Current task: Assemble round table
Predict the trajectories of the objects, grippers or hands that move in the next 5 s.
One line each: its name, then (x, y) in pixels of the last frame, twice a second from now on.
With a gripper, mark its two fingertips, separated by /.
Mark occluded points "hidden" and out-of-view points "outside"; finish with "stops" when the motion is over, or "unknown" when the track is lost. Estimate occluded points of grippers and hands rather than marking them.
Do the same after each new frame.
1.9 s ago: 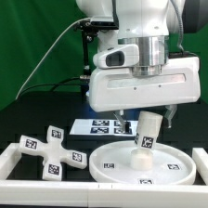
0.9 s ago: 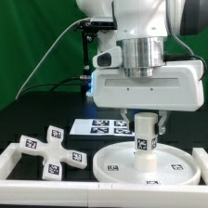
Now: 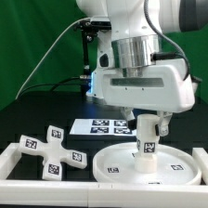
gripper: (135, 130)/(161, 134) (132, 130)/(167, 130) (132, 133)/(162, 131) (134, 131)/(155, 133) (147, 129)/(152, 135) (138, 129)/(162, 135) (133, 131)/(166, 133) (127, 135)/(162, 131) (135, 132)/(164, 128) (139, 132)/(160, 130) (136, 130)/(158, 132)

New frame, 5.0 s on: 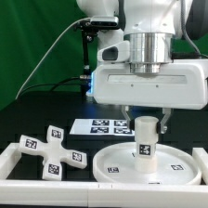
gripper: (136, 130)/(158, 132) (137, 129)/(150, 133) (151, 127)/(150, 133) (151, 127)/(153, 135) (141, 128)/(164, 133) (136, 131)/(173, 131) (132, 135)/(165, 130) (131, 137)/(160, 130) (135, 134)/(156, 132) (135, 133)/(157, 134) (141, 132)/(153, 137)

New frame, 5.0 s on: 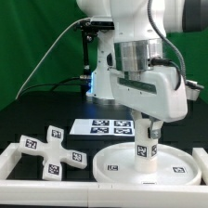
white cylindrical table leg: (146, 141) (147, 141) (147, 141) (147, 141) (147, 141) (142, 141) (145, 141) (147, 141) stops
white round tabletop: (147, 167) (147, 167) (147, 167) (147, 167) (147, 167) (141, 167) (145, 167) (147, 167) stops
gripper: (141, 132)/(153, 137) (141, 130)/(154, 139) (137, 132)/(167, 136) (128, 136)/(163, 134) (126, 137)/(158, 132) (132, 136)/(152, 133) (135, 135)/(158, 135) (136, 134)/(157, 137) (140, 133)/(155, 138) (145, 132)/(152, 139) (142, 131)/(167, 138)

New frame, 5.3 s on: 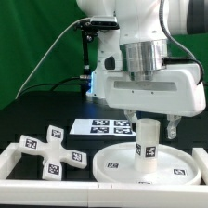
gripper: (138, 133)/(168, 137) (132, 135)/(168, 133) (134, 135)/(166, 132) (139, 135)/(160, 133) (136, 134)/(159, 135) (136, 132)/(155, 136) (132, 132)/(161, 137) (130, 131)/(160, 136) (110, 109)/(145, 111) (93, 112)/(129, 110) (70, 125)/(102, 120)

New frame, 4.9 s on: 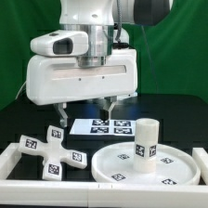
white cross-shaped table base: (53, 153) (53, 153) (53, 153) (53, 153) (53, 153) (53, 153) (53, 153) (53, 153) (53, 153) (58, 141) (66, 121)
gripper: (70, 126)/(101, 120) (57, 129)/(89, 123) (45, 140)/(78, 135) (36, 144)/(69, 139) (38, 147)/(67, 140) (44, 151)/(70, 141) (38, 156)/(63, 146) (41, 156)/(66, 146) (40, 159)/(65, 149) (45, 158)/(62, 151) (55, 123)/(73, 117)

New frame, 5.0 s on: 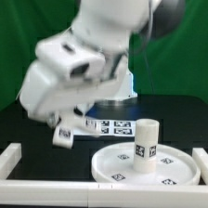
white cross-shaped table base: (66, 121) (69, 102) (76, 90) (107, 90) (143, 94) (145, 98) (149, 110) (147, 118) stops
gripper: (55, 123)/(73, 117) (40, 111)/(59, 108) (73, 88)/(94, 85) (80, 90)/(103, 88) (129, 94)/(150, 92) (134, 99)/(156, 98) (137, 109)/(159, 108) (135, 119)/(157, 117) (134, 118)/(158, 118) (136, 117)/(159, 120) (140, 117)/(158, 121)

